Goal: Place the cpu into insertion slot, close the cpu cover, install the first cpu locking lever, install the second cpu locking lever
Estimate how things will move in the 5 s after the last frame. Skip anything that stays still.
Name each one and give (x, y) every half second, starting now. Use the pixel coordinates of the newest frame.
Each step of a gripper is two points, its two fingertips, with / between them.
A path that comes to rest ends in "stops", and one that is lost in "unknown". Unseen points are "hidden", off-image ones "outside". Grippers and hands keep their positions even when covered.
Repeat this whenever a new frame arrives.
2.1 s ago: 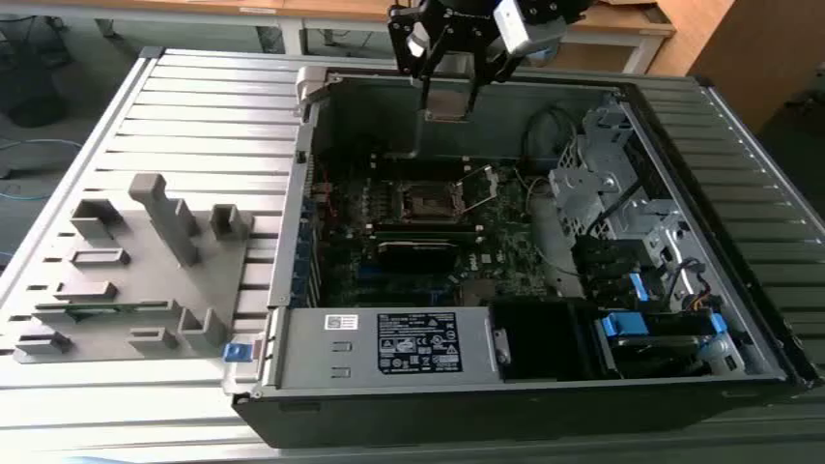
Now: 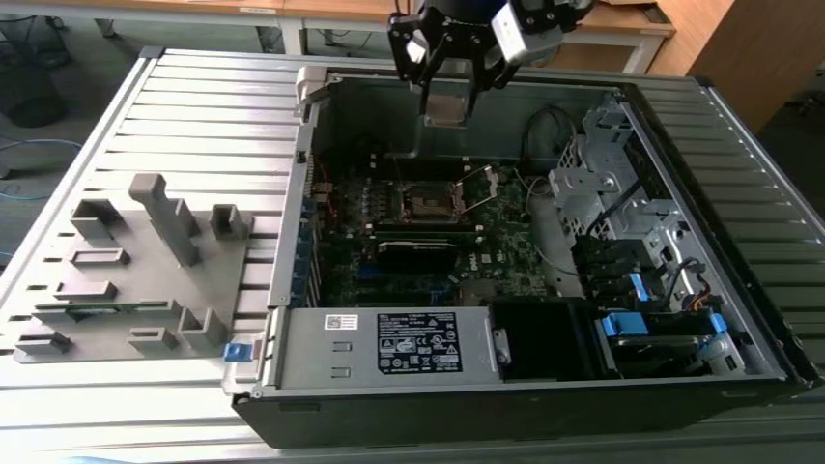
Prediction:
silver square CPU: (446, 111) (446, 113) (445, 116) (445, 118) (445, 120) (444, 123) (444, 126) (443, 127) (443, 128) stops
gripper: (465, 115)/(427, 114) (465, 118)/(427, 117) (464, 123)/(427, 121) (464, 124)/(427, 123) (464, 124)/(427, 123) (464, 127)/(427, 126) (463, 130)/(427, 129) (463, 132)/(426, 130) (463, 133)/(426, 132) stops

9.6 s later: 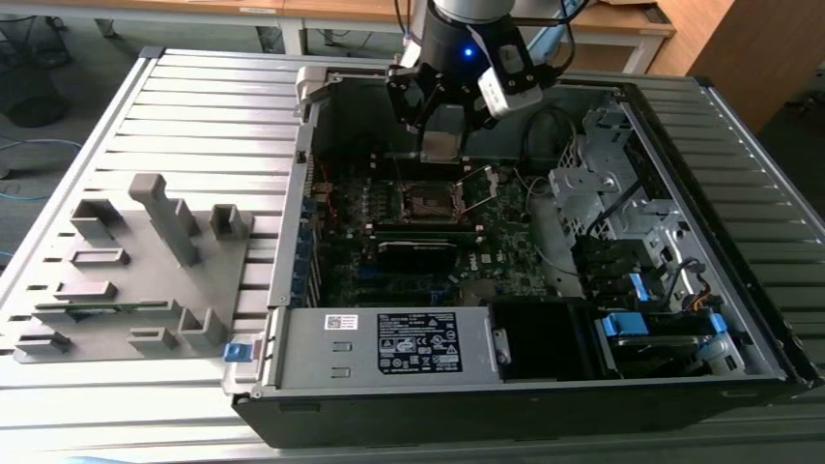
silver square CPU: (440, 146) (439, 149) (439, 152) (439, 154) (438, 157) (438, 159) (438, 160) stops
gripper: (460, 149)/(425, 149) (460, 150)/(424, 149) (459, 153)/(424, 152) (458, 157)/(424, 157) (458, 160)/(424, 159) (458, 163)/(424, 162) stops

